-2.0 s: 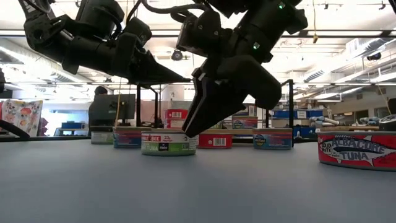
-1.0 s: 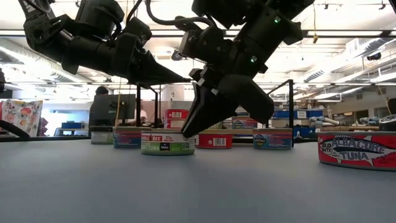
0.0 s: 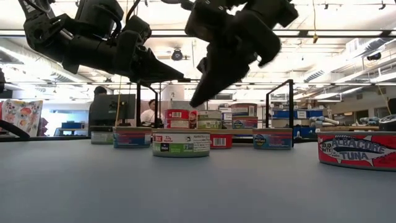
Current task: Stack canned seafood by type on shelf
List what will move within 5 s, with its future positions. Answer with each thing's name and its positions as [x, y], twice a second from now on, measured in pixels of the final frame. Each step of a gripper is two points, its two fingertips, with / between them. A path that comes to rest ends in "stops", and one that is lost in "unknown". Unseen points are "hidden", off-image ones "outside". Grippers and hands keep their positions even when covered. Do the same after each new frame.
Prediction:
green and white tuna can: [181, 144] [178, 143] [184, 143] [195, 144] [194, 144] [194, 144] [194, 144] [193, 143] [191, 142] stops
robot's left gripper: [183, 75]/[183, 75] [182, 79]/[182, 79] [182, 79]/[182, 79] [182, 79]/[182, 79] [180, 86]/[180, 86] [181, 111]/[181, 111] [181, 130]/[181, 130] stops
robot's right gripper: [194, 103]/[194, 104] [204, 138]/[199, 134] [204, 138]/[202, 137] [200, 126]/[200, 126] [204, 117]/[202, 118] [210, 135]/[210, 136] [197, 138]/[197, 138] [192, 136]/[192, 136] [188, 116]/[188, 116] [189, 108]/[189, 108] [205, 126]/[205, 126]

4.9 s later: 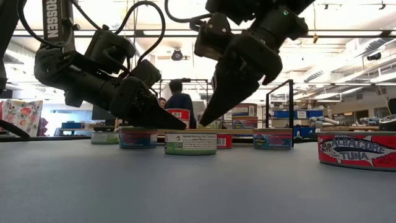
green and white tuna can: [191, 142] [186, 142] [184, 142] [184, 141] [184, 141] [186, 141] [202, 143] [215, 145] [215, 145] [213, 141] [207, 132]
robot's left gripper: [184, 129]/[184, 129] [184, 129]/[184, 129] [188, 116]/[188, 116] [184, 129]/[184, 129] [184, 133]/[184, 133] [182, 113]/[182, 113] [184, 93]/[184, 93] [190, 88]/[190, 88] [209, 113]/[209, 113] [210, 134]/[210, 134] [208, 137]/[208, 137]
robot's right gripper: [204, 123]/[204, 123] [202, 128]/[202, 128] [197, 118]/[198, 118] [195, 139]/[195, 138] [193, 133]/[193, 132] [188, 123]/[189, 123] [193, 136]/[193, 136] [227, 126]/[227, 126] [241, 116]/[240, 116] [234, 149]/[234, 149] [222, 109]/[222, 110]

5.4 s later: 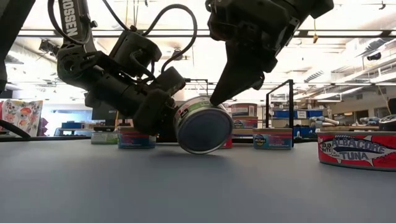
green and white tuna can: [203, 125] [201, 125] [200, 125] [198, 126] [198, 125] [198, 113] [198, 92] [199, 89] [204, 101] [209, 113] [206, 119]
robot's left gripper: [206, 141]/[206, 141] [206, 139]/[206, 139] [206, 140]/[206, 140] [205, 142]/[205, 142] [205, 140]/[205, 140] [187, 113]/[187, 113] [171, 94]/[171, 94] [168, 95]/[168, 95] stops
robot's right gripper: [213, 105]/[213, 105] [206, 95]/[206, 95] [211, 87]/[211, 89] [211, 101]/[205, 102] [204, 110]/[201, 111] [206, 103]/[203, 101] [201, 82]/[198, 76] [203, 79]/[201, 73] [208, 94]/[206, 87] [212, 112]/[211, 104] [212, 119]/[212, 105]

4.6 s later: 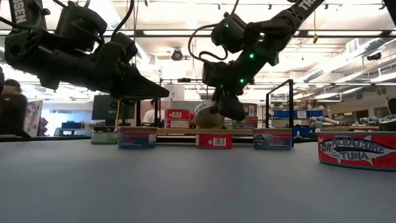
green and white tuna can: [210, 115] [204, 120] [202, 123] [202, 123] [202, 123] [202, 123] [202, 123] [205, 123] stops
robot's right gripper: [212, 113]/[211, 106] [213, 120]/[213, 105] [219, 112]/[221, 103] [206, 104]/[206, 104] [209, 114]/[209, 114] [209, 112]/[209, 112] [209, 117]/[209, 117] [213, 117]/[213, 117] [215, 116]/[215, 116] [213, 109]/[213, 109] [215, 113]/[215, 113]

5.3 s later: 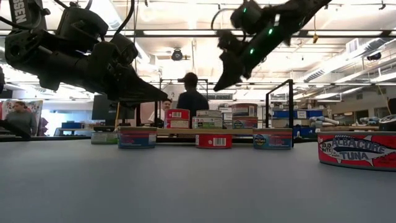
blue Wild Planet can: [137, 138] [137, 138] [137, 138] [137, 138] [137, 138] [143, 139] [146, 139] [147, 139] [158, 139] [183, 140] [200, 140]
robot's left gripper: [166, 96]/[166, 96] [171, 89]/[171, 89] [142, 114]/[141, 114] [137, 127]/[134, 130] [137, 134]/[136, 135] [150, 120]/[150, 120] [167, 86]/[167, 86] [131, 115]/[131, 115] [130, 135]/[130, 135] [153, 134]/[153, 134] [169, 132]/[169, 132]
robot's right gripper: [214, 91]/[214, 91] [218, 73]/[218, 74] [264, 46]/[264, 47] [269, 48]/[269, 48] [269, 48]/[269, 48] [269, 48]/[269, 48] [271, 47]/[271, 47] [260, 58]/[260, 58] [217, 73]/[217, 74] [206, 96]/[206, 96] [213, 127]/[209, 121]

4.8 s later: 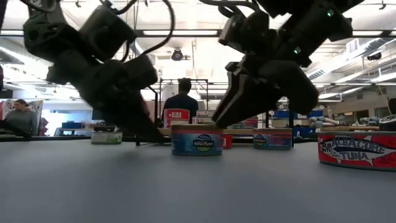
blue Wild Planet can: [197, 140] [206, 140] stops
robot's left gripper: [164, 140]/[164, 140] [174, 115]/[174, 115] [172, 110]/[172, 110] [174, 108]/[174, 108] [172, 83]/[172, 83] [159, 78]/[159, 78] [148, 77]/[148, 77] [152, 74]/[152, 74] [151, 80]/[151, 80] stops
robot's right gripper: [217, 124]/[213, 119] [215, 126]/[210, 120] [215, 126]/[210, 120] [217, 128]/[213, 122] [219, 98]/[216, 97] [214, 83]/[214, 83] [215, 86]/[215, 86] [218, 94]/[216, 94] [222, 121]/[218, 119] [223, 132]/[218, 128] [224, 133]/[219, 129]

